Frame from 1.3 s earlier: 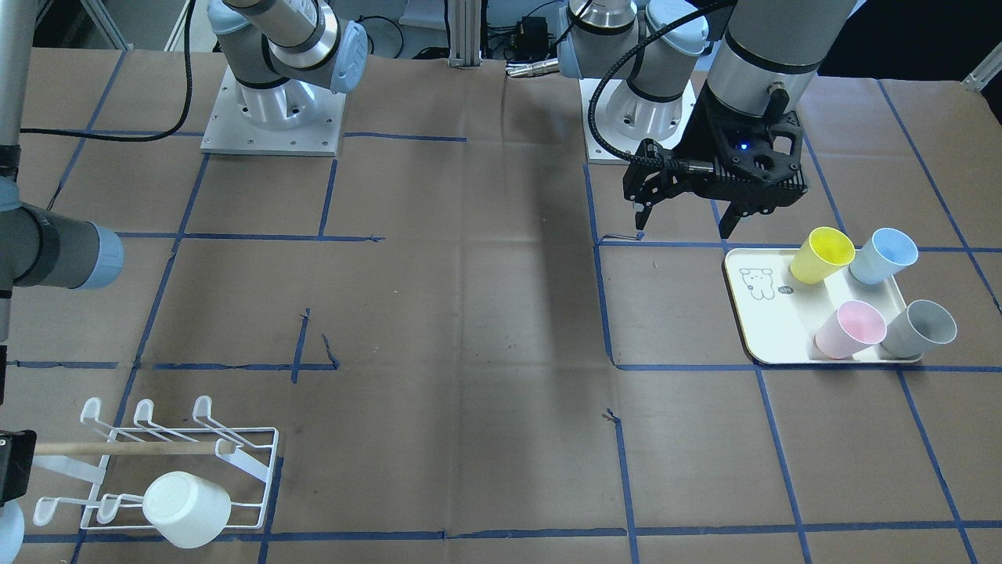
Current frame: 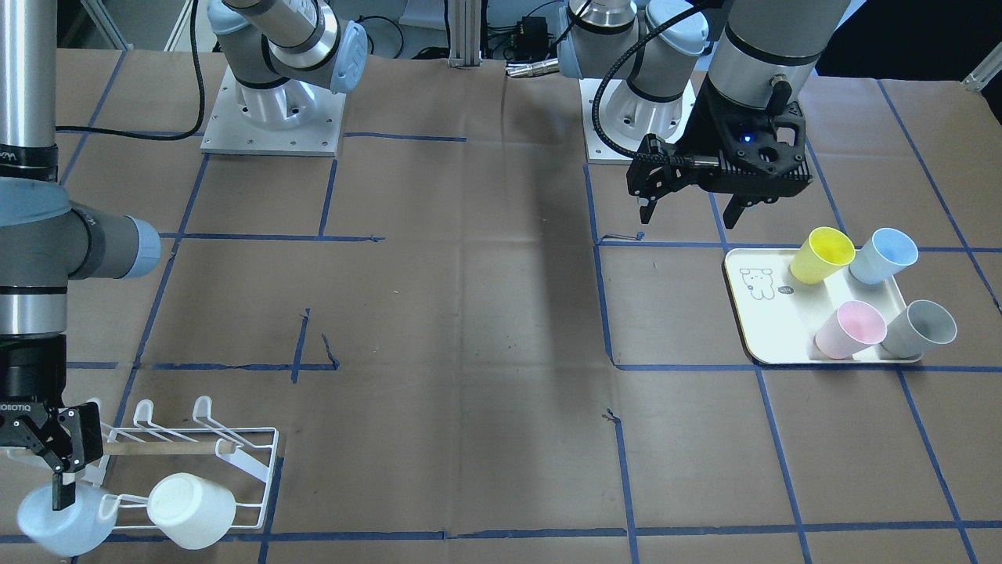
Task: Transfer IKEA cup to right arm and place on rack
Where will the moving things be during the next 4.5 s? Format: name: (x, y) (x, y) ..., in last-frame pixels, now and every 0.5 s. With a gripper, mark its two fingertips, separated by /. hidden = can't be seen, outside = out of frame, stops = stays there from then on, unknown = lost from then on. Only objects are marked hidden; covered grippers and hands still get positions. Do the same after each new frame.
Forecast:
robot's right gripper: (55, 508)/outside (46, 491)/outside (61, 433)/outside (201, 348)/(130, 353) (290, 268)/(219, 277) (281, 210)/(207, 211) (276, 172)/(199, 167) (302, 167)/(225, 162) stops

